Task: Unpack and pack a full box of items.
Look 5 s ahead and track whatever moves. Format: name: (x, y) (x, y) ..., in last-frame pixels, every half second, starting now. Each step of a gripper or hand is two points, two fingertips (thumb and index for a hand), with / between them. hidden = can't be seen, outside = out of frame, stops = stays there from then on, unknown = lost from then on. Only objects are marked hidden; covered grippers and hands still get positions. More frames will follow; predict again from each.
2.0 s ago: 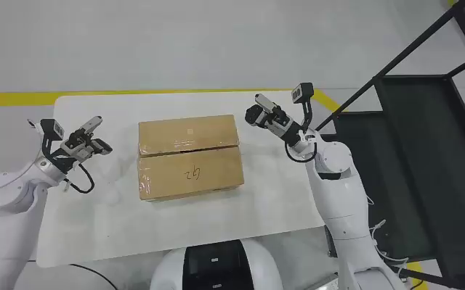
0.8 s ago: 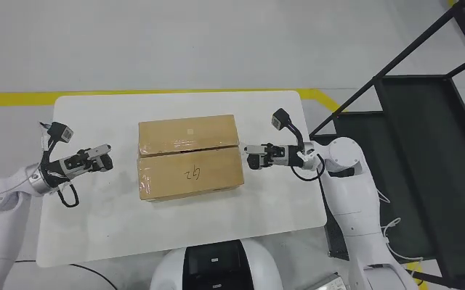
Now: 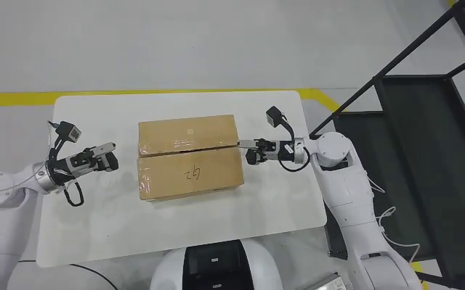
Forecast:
brown cardboard box: (190, 157) (190, 157) (185, 158) (181, 158) (180, 160) (180, 160) (180, 159) stops
robot's left gripper: (120, 158)/(112, 145) (120, 157)/(112, 144) (121, 158)/(110, 145) (123, 160)/(111, 147) (123, 161)/(112, 150) (122, 164)/(110, 153) (119, 164)/(106, 152) (117, 171)/(95, 161) (126, 180)/(99, 171) (129, 161)/(105, 146) (137, 145)/(115, 128)
robot's right gripper: (239, 143)/(247, 157) (233, 154)/(240, 160) (238, 150)/(236, 155) (237, 177)/(232, 178) (236, 210)/(230, 204) (213, 219)/(222, 209) (206, 210)/(223, 199) (216, 211)/(227, 201) (244, 181)/(231, 183) (256, 173)/(237, 178) (259, 171)/(241, 176)

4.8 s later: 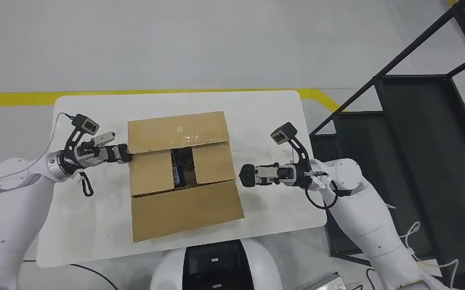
robot's left gripper: (134, 151)/(111, 134) (135, 130)/(101, 111) (137, 107)/(104, 85) (133, 96)/(101, 77) (140, 91)/(127, 68) (135, 108)/(135, 84) (122, 91)/(105, 68) (115, 115)/(85, 97) (111, 141)/(77, 126) (110, 137)/(80, 121) (90, 135)/(51, 118)
robot's right gripper: (259, 172)/(240, 176) (257, 172)/(240, 176) (253, 172)/(239, 176) (253, 172)/(239, 176) (253, 172)/(239, 176) (253, 172)/(239, 176) (253, 172)/(239, 176) (197, 169)/(209, 170) (169, 171)/(194, 170) (159, 177)/(186, 175) (134, 189)/(162, 183)

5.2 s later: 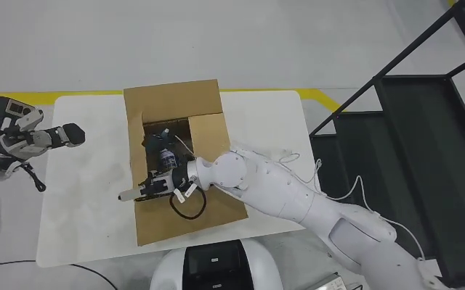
robot's left gripper: (85, 130)/(37, 112) (85, 142)/(26, 124) (106, 152)/(87, 124) (120, 155)/(105, 126) (105, 140)/(78, 117) (164, 149)/(167, 136) (183, 139)/(196, 128) (185, 140)/(200, 130) (197, 140)/(212, 129) (218, 133)/(218, 123) (222, 133)/(219, 124)
robot's right gripper: (120, 199)/(146, 183) (82, 224)/(118, 199) (78, 213)/(115, 191) (131, 191)/(160, 171) (161, 183)/(184, 167) (197, 170)/(213, 163) (208, 172)/(222, 166) (205, 173)/(220, 167) (201, 180)/(217, 173) (187, 199)/(206, 183) (224, 156)/(245, 159)

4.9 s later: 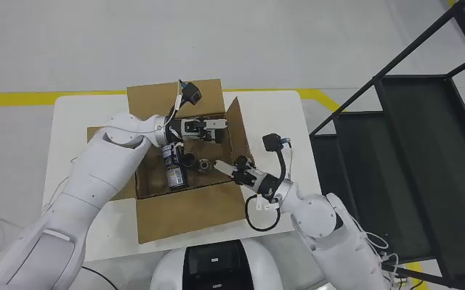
robot's left gripper: (226, 133)/(224, 123) (178, 137)/(172, 134) (108, 131)/(82, 127) (69, 139)/(35, 126) stops
robot's right gripper: (215, 164)/(236, 163) (231, 141)/(254, 155) (219, 137)/(246, 145) (164, 169)/(205, 154) (161, 168)/(203, 152) (161, 167)/(203, 152) (158, 166)/(199, 150) (170, 161)/(210, 147) (176, 161)/(210, 150) (177, 162)/(209, 152) (183, 161)/(209, 154)

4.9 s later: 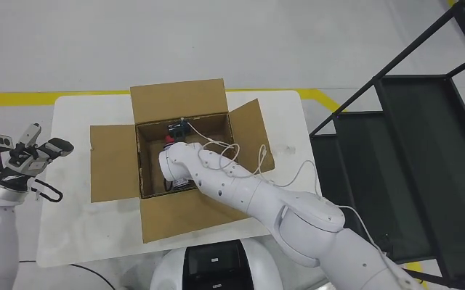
blue spray can with red cap: (177, 162) (178, 162) (175, 162) (170, 164) (174, 163) (186, 160) (191, 159) stops
short metal pipe: hidden hidden hidden hidden (220, 151) (220, 151) (238, 151) (267, 152) (296, 153) (302, 150) (301, 147)
robot's right gripper: (183, 160)/(208, 153) (183, 161)/(210, 154) (187, 154)/(200, 151) (186, 148)/(201, 146) (212, 151)/(229, 148) (213, 151)/(231, 147) (224, 151)/(241, 146) (265, 134)/(283, 132) (298, 144)/(314, 145) (297, 154)/(312, 155) (295, 151)/(309, 152)

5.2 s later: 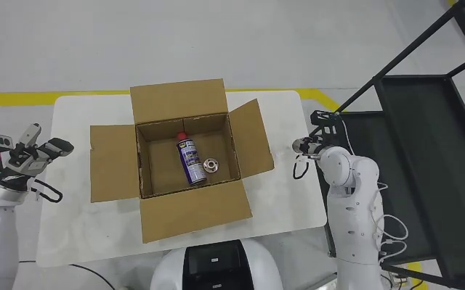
short metal pipe: (301, 146) (300, 141) (299, 136) stops
robot's right gripper: (297, 141)/(311, 143) (294, 132)/(306, 135) (295, 130)/(307, 134) (293, 129)/(308, 135) (294, 120)/(325, 134) (271, 135)/(302, 127) (239, 152)/(271, 134) (207, 163)/(242, 137) (175, 173)/(210, 148) (175, 173)/(210, 148) (161, 174)/(197, 154)

